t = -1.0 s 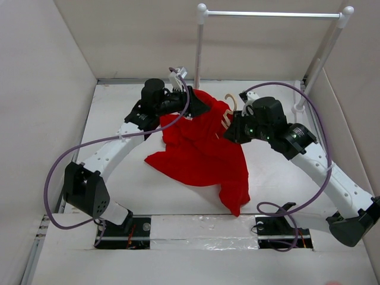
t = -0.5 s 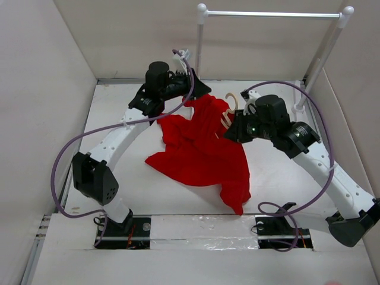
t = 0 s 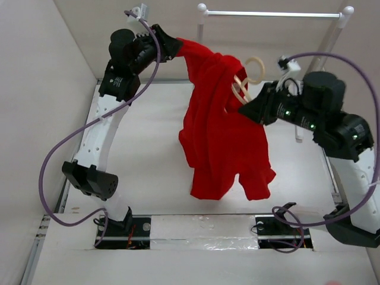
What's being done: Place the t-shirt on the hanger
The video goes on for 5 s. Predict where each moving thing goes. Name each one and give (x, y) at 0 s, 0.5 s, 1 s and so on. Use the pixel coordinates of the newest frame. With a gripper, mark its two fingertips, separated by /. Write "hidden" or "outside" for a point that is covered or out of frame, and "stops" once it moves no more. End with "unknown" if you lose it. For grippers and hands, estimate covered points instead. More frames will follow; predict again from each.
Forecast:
red t-shirt: (224, 126) (232, 138) (238, 148) (237, 146) (238, 147) (237, 145) (245, 132) (263, 113) (283, 94) (284, 97) (283, 100)
beige hanger: (237, 95) (242, 98) (246, 100) (247, 100) (246, 101) (251, 102) (272, 84) (301, 57) (318, 35) (320, 43) (321, 49)
robot's left gripper: (175, 42)/(181, 41) (165, 75)/(174, 71) (186, 76)/(195, 75) (218, 66)/(230, 68) (228, 74)/(230, 74) (231, 75)/(237, 76) (226, 76)/(236, 78) (209, 86)/(219, 89) (201, 102)/(211, 105) stops
robot's right gripper: (237, 108)/(239, 108) (241, 112)/(242, 112) (254, 108)/(255, 108) (251, 108)/(253, 108) (250, 110)/(251, 110) (253, 109)/(254, 109) (274, 95)/(276, 95) (297, 67)/(299, 68) (313, 48)/(315, 49) (319, 48)/(321, 49) (312, 63)/(314, 64)

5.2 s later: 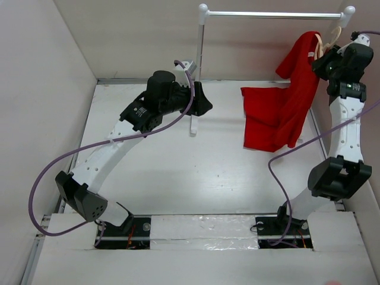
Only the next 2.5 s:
red t-shirt: (283, 100) (286, 84) (286, 83) (287, 87) stops
beige hanger: (321, 50) (324, 31) (322, 29) (324, 36) stops
robot's left gripper: (202, 103)/(212, 105) (201, 103)/(211, 106) (199, 101)/(209, 103) (199, 100)/(210, 103) (187, 89)/(200, 90) (155, 93)/(171, 92)
robot's right gripper: (314, 62)/(316, 62) (320, 41)/(321, 42) (318, 38)/(319, 39) (314, 47)/(318, 49) (316, 39)/(333, 50) (252, 106)/(264, 107)

